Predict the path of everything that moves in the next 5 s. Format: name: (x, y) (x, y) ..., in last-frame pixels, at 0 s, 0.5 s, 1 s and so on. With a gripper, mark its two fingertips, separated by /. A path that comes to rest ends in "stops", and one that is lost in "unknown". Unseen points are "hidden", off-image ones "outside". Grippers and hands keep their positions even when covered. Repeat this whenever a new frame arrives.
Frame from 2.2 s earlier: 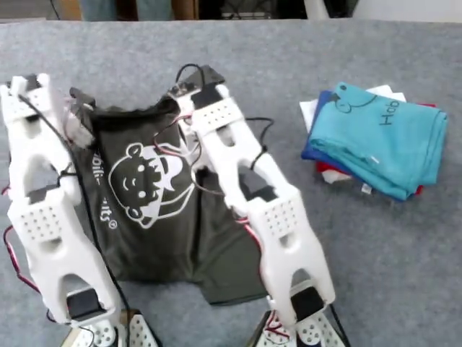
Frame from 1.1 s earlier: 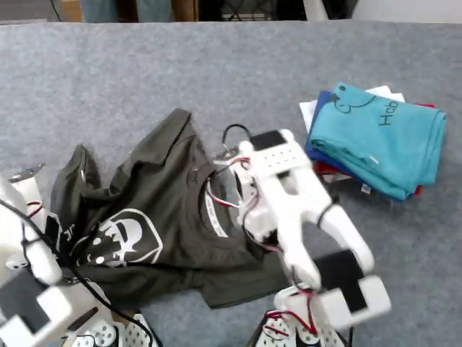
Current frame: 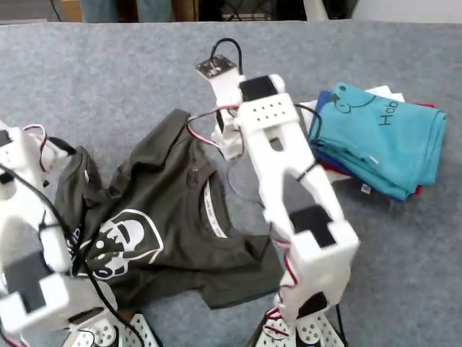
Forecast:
left gripper: (76, 152)/(51, 182) (66, 160)/(61, 168) (34, 177)/(29, 183) (20, 188)/(14, 199) stops
right gripper: (225, 150)/(244, 146) (192, 139)/(206, 133) (189, 138)/(198, 134) (169, 157)/(175, 154) (207, 167)/(213, 165) (241, 191)/(247, 189) (226, 163)/(232, 160) (203, 159)/(209, 156) (217, 132)/(224, 130) (247, 124)/(256, 123) (255, 134)/(266, 134)

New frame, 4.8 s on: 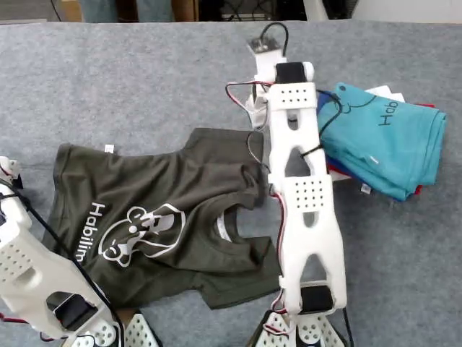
left gripper: (22, 187)/(16, 198) (22, 187)/(16, 198) (22, 187)/(16, 198) (22, 187)/(16, 198) (22, 187)/(16, 198) (22, 187)/(16, 198) (22, 187)/(16, 198) (43, 155)/(33, 173) (88, 118)/(77, 139) (93, 142)/(82, 157) (88, 140)/(77, 156)
right gripper: (261, 132)/(270, 132) (246, 139)/(260, 138) (241, 147)/(256, 146) (243, 144)/(258, 142) (243, 144)/(258, 143) (247, 145)/(259, 144) (254, 135)/(261, 135) (253, 131)/(259, 130) (251, 135)/(257, 135) stops

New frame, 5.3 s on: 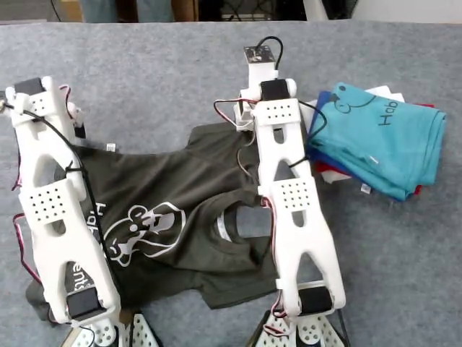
dark olive printed T-shirt: (157, 220) (156, 219) (157, 202) (167, 147) (181, 115) (168, 141) (169, 114) (178, 143) (180, 155) (180, 159) (180, 161)
left gripper: (84, 138)/(74, 156) (74, 147)/(70, 150) (53, 128)/(49, 133) (20, 78)/(16, 82) outside outside (49, 58)/(45, 64) (63, 110)/(59, 115) (78, 162)/(74, 166) (86, 203)/(82, 206) (89, 211)/(84, 214)
right gripper: (250, 137)/(256, 136) (250, 137)/(256, 136) (257, 91)/(263, 90) (269, 14)/(276, 14) outside outside (244, 2)/(251, 1) (253, 58)/(260, 58) (260, 120)/(267, 120) (275, 173)/(282, 172) (281, 200)/(290, 198)

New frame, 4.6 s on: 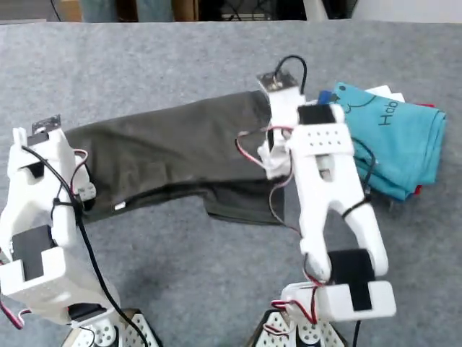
left gripper: (87, 210)/(83, 213) (89, 211)/(84, 214) (83, 190)/(74, 194) (78, 168)/(64, 173) (79, 169)/(72, 173) stops
right gripper: (279, 184)/(285, 182) (282, 205)/(291, 202) (257, 189)/(269, 186) (232, 173)/(247, 169) (236, 212)/(245, 208) (234, 196)/(244, 192) (237, 186)/(249, 182) (246, 207)/(259, 201) (240, 219)/(255, 211) (232, 225)/(246, 214) (254, 228)/(264, 214)

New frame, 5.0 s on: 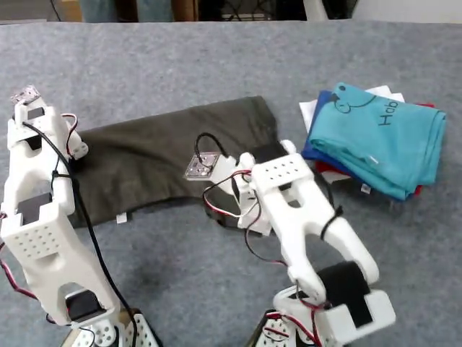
dark olive printed T-shirt: (179, 162) (179, 161) (177, 159) (173, 155) (170, 154) (170, 154) (170, 154) (170, 154) (170, 154) (168, 155) (165, 155)
left gripper: (79, 168)/(72, 172) (79, 168)/(72, 172) (79, 168)/(72, 172) (79, 168)/(72, 172) (79, 168)/(72, 172) (79, 168)/(72, 172) (79, 168)/(72, 172) (79, 168)/(72, 172) (78, 168)/(72, 172) (75, 174)/(69, 177) (70, 183)/(64, 186)
right gripper: (254, 228)/(264, 214) (264, 214)/(269, 209) (263, 193)/(268, 189) (255, 157)/(260, 154) (250, 128)/(257, 122) (253, 134)/(262, 128) (239, 151)/(247, 146) (223, 154)/(229, 150) (219, 145)/(225, 140) (226, 140)/(233, 135) (236, 144)/(243, 139)

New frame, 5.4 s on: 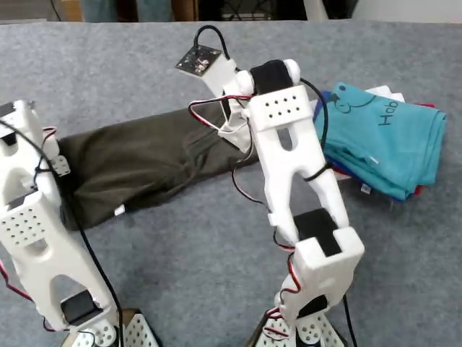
dark olive printed T-shirt: (163, 156) (106, 174) (131, 166) (145, 159) (150, 157) (154, 155) (154, 155) (155, 155) (156, 155) stops
left gripper: (66, 190)/(61, 193) outside (74, 165)/(69, 168) (161, 151)/(156, 151) (189, 142)/(182, 142) (196, 126)/(185, 127) (120, 105)/(104, 111) (64, 162)/(57, 166) stops
right gripper: (244, 147)/(251, 142) (252, 138)/(259, 133) (297, 99)/(305, 95) (354, 98)/(363, 95) (352, 98)/(361, 95) (332, 101)/(340, 98) (236, 123)/(244, 119) (165, 163)/(171, 159) (182, 163)/(189, 159) (184, 154)/(190, 150) (186, 145)/(192, 141)

